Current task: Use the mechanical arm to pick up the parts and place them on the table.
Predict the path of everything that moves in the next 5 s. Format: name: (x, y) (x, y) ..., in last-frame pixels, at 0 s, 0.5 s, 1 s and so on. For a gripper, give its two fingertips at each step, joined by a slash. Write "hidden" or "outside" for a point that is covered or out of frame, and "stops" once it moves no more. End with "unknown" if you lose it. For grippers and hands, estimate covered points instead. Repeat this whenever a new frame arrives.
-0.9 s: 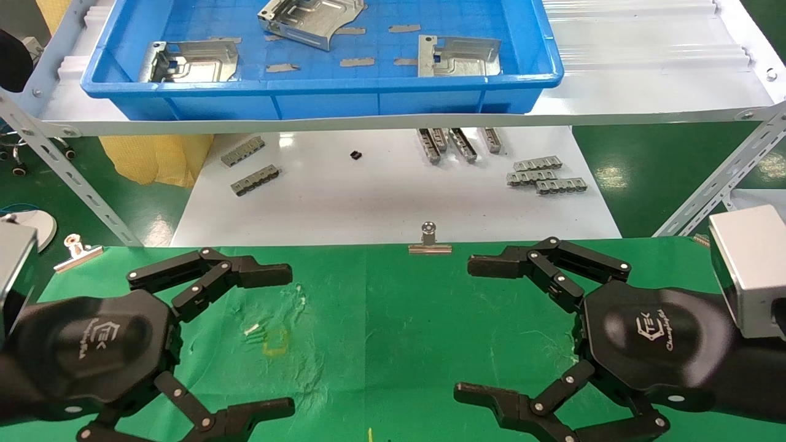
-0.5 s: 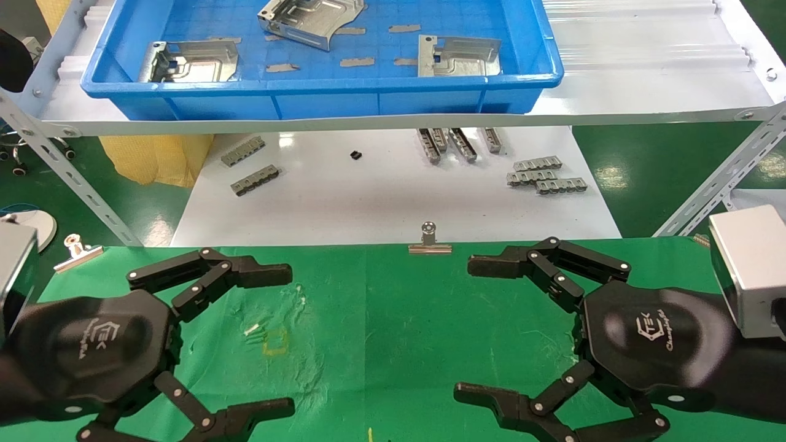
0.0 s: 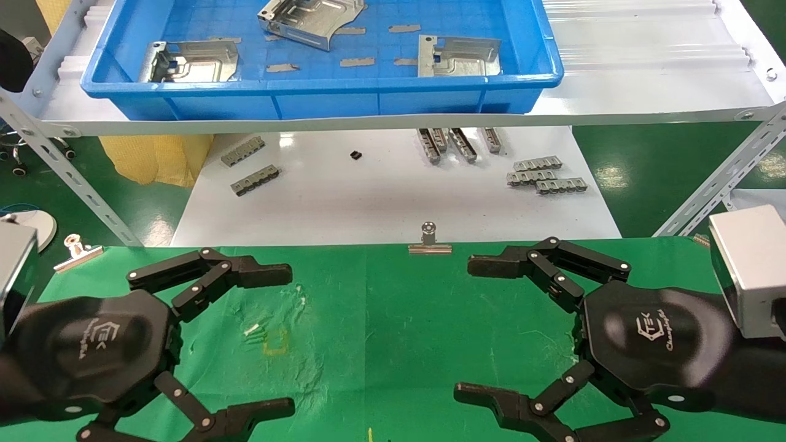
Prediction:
stamped metal bracket: (312, 17) (312, 17) (312, 17) (312, 17) (312, 17) (312, 17) (312, 17) (312, 17) (313, 17) (311, 7) (303, 2)
robot's left gripper: (296, 405)/(294, 292) (296, 405)/(294, 292) (296, 405)/(294, 292) (296, 404)/(294, 291) (320, 238)/(302, 157) (334, 27)/outside (318, 13)/outside (309, 16)/outside (303, 12)/outside outside outside
robot's right gripper: (525, 376)/(522, 269) (523, 374)/(521, 271) (512, 358)/(512, 280) (502, 332)/(503, 299) (500, 319)/(501, 311) (500, 317)/(500, 312) (500, 317)/(500, 312) (500, 317)/(500, 312) (500, 318)/(501, 312) (502, 330)/(502, 301) (511, 355)/(511, 282)

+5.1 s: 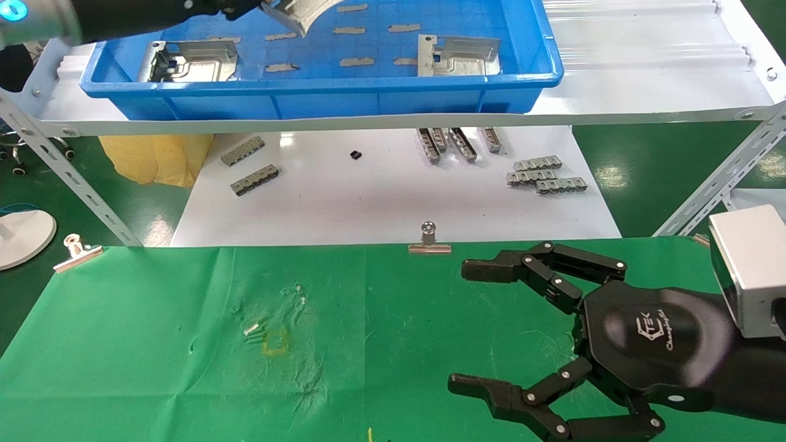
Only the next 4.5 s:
stamped metal bracket: (301, 1) (289, 102) (273, 252) (272, 332) (266, 333) stops
robot's left gripper: outside (274, 76)/(270, 66) (271, 221)/(271, 212) (276, 304)/(277, 295) (270, 305)/(271, 295) (278, 308)/(277, 281) (279, 312)/(275, 263) (284, 305)/(275, 246) (289, 301)/(277, 237) (292, 319)/(280, 243)
robot's right gripper: (514, 360)/(513, 279) (523, 374)/(521, 270) stops

